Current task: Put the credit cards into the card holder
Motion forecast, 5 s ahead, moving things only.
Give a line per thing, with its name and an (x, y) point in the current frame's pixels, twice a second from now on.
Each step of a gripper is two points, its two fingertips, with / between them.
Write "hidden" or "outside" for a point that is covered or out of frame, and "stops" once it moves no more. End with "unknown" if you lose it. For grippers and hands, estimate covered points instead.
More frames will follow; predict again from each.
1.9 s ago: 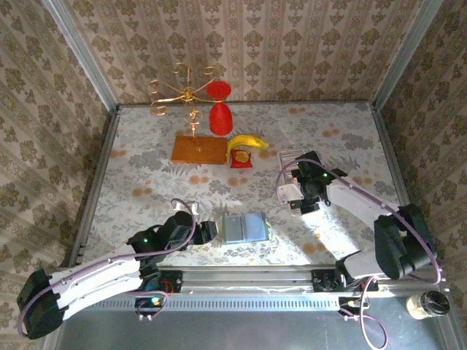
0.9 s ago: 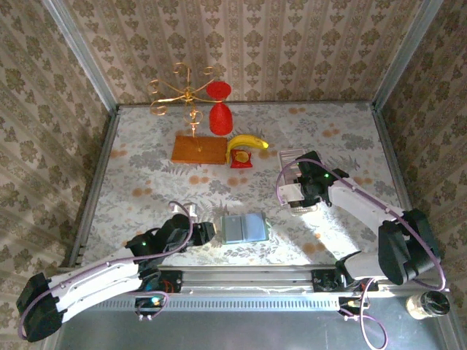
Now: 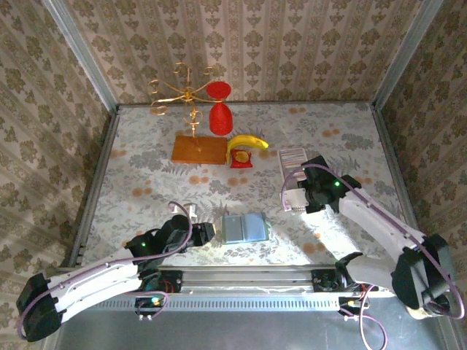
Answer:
black credit card: hidden (281, 201) (258, 225) (250, 225) (247, 225) (245, 225) (245, 226) (244, 228) (243, 229) stops
robot's left gripper: (207, 227)/(214, 227) (212, 227)/(218, 226) (220, 226)/(228, 225) (221, 229)/(229, 229) (222, 230)/(228, 229) (222, 232)/(226, 232) stops
robot's right gripper: (302, 198)/(302, 198) (284, 201)/(284, 201) (259, 225)/(259, 225) (251, 224)/(251, 224) (249, 224)/(249, 224) (247, 224)/(247, 224) (246, 226)/(246, 226) (245, 227)/(251, 229) (241, 229)/(247, 230) (245, 227)/(250, 227) (248, 230)/(251, 230)

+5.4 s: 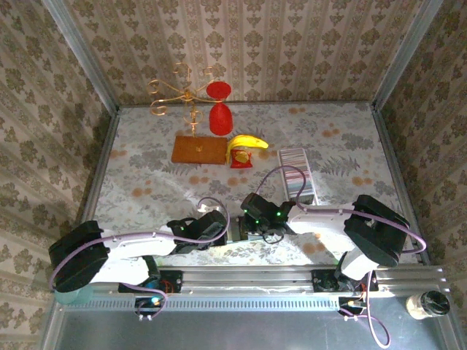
black credit card: (239, 229) (238, 229) (237, 229) (236, 229) (236, 228) (233, 227) (231, 225) stops
robot's right gripper: (246, 228)/(250, 228) (243, 226)/(250, 227) (240, 226)/(245, 227) (242, 229)/(245, 229) (241, 242)/(241, 242) (240, 240)/(240, 240) (234, 235)/(235, 235) (241, 219)/(247, 219) (235, 223)/(241, 224) (235, 223)/(238, 223) (234, 223)/(236, 224)

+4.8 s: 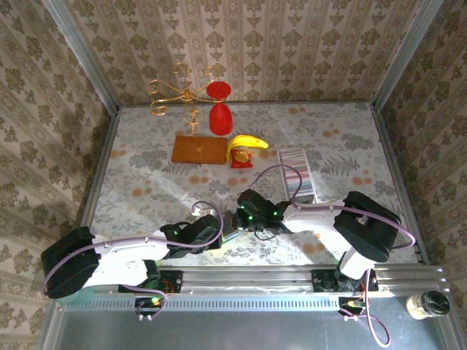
robot's left gripper: (219, 236)/(220, 236) (219, 235)/(220, 235) (212, 232)/(219, 231) (207, 227)/(217, 225) (211, 227)/(218, 226) (214, 226)/(218, 225) (217, 224)/(221, 223) (216, 224)/(221, 223) (211, 225)/(216, 224) stops
robot's right gripper: (235, 223)/(236, 223) (233, 224)/(238, 225) (244, 222)/(253, 223) (241, 220)/(252, 220) (245, 222)/(256, 222) (237, 220)/(249, 221) (231, 220)/(242, 221) (226, 219)/(237, 221) (228, 221)/(235, 223) (230, 221)/(237, 223) (235, 216)/(246, 215)

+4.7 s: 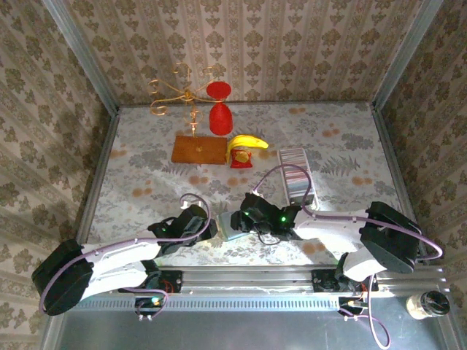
black credit card: (304, 199) hidden hidden hidden hidden hidden hidden hidden hidden hidden (288, 206)
robot's left gripper: (210, 226)/(215, 225) (209, 226)/(217, 225) (216, 224)/(227, 222) (218, 227)/(230, 225) (223, 228)/(234, 228) (221, 228)/(232, 228) (217, 228)/(228, 228) (217, 228)/(228, 227) (216, 227)/(228, 226) (214, 223)/(226, 222) (215, 223)/(225, 221)
robot's right gripper: (234, 222)/(244, 223) (243, 201)/(255, 195) (295, 200)/(298, 172) (300, 201)/(294, 176) (300, 202)/(293, 180) (301, 199)/(296, 183) (301, 197)/(298, 187) (301, 197)/(298, 189) (301, 195)/(299, 188) (300, 198)/(300, 198) (288, 201)/(288, 201)

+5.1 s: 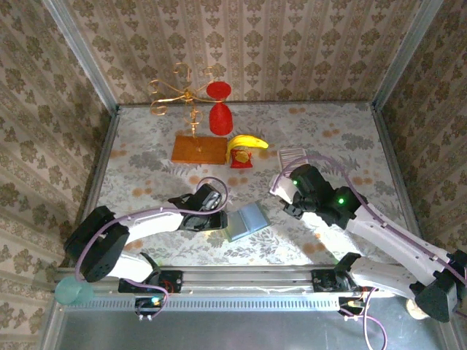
black credit card: (288, 206) (268, 205) (252, 212) (250, 217) (250, 217) (252, 216) (252, 215) (252, 215) (252, 216) (251, 218) (250, 220)
robot's left gripper: (215, 223)/(225, 222) (222, 213)/(231, 212) (221, 218)/(229, 217) (224, 223)/(231, 222) (225, 221)/(232, 221) stops
robot's right gripper: (283, 197)/(283, 197) (270, 203)/(270, 203) (254, 210)/(254, 210) (253, 215)/(253, 215) (253, 214)/(253, 214) (255, 213)/(255, 213) (256, 213)/(256, 213) (256, 211)/(256, 211) (256, 213)/(256, 213) (255, 217)/(255, 217) (254, 218)/(254, 218)

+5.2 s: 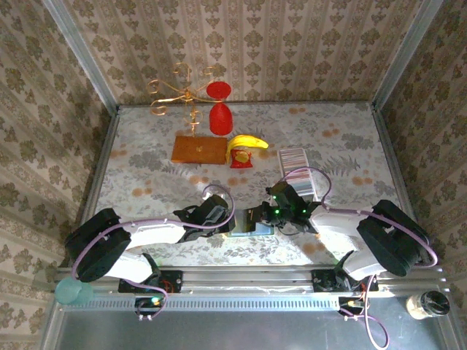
green card holder with blue sleeves: (251, 222) (251, 223) (250, 223) (250, 223) (246, 225) (246, 225) (244, 225) (236, 227) (230, 229) stops
black credit card: (250, 220) (247, 221) (244, 222) (241, 223) (236, 225) (236, 225) (234, 225) (226, 227) (220, 228) stops
robot's left gripper: (228, 221)/(233, 221) (228, 222)/(233, 221) (228, 222)/(233, 221) (227, 223)/(232, 222) (222, 226)/(228, 225) (222, 226)/(229, 225) (225, 224)/(228, 223) (214, 226)/(215, 226) (208, 228)/(208, 228) stops
robot's right gripper: (252, 218)/(254, 219) (248, 220)/(253, 221) (244, 222)/(251, 222) (248, 224)/(250, 224) (246, 222)/(251, 222) (251, 225)/(252, 225) (251, 225)/(251, 225) (253, 216)/(262, 216) (244, 220)/(257, 220) (243, 218)/(249, 218) (251, 218)/(251, 218)

